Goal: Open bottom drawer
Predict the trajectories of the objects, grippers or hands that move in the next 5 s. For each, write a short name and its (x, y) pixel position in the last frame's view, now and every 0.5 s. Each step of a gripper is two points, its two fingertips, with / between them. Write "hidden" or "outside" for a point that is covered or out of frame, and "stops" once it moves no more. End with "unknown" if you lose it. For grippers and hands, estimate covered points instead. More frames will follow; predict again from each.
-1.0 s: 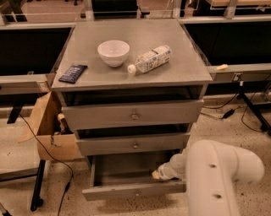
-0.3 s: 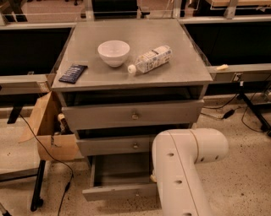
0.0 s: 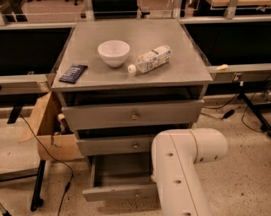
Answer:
gray wooden drawer with knob: (134, 174) (134, 174) (135, 177) (135, 182) stops
white robot gripper with yellow fingers: (151, 178)/(154, 182) (151, 178)/(154, 183) (148, 184)/(150, 186) (146, 189)/(148, 191) (145, 190)/(148, 192) (149, 189)/(152, 191) (153, 187)/(156, 190) (156, 187)/(159, 190) (158, 188)/(161, 191) (160, 189)/(163, 193) (161, 190)/(164, 194)

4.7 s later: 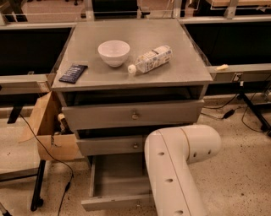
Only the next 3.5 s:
white robot gripper with yellow fingers: (161, 190)/(163, 193) (162, 191)/(164, 194) (162, 192)/(164, 194) (162, 192)/(165, 195) (163, 190)/(166, 194) (164, 189)/(166, 193) (165, 188)/(168, 192) (166, 186)/(169, 192)

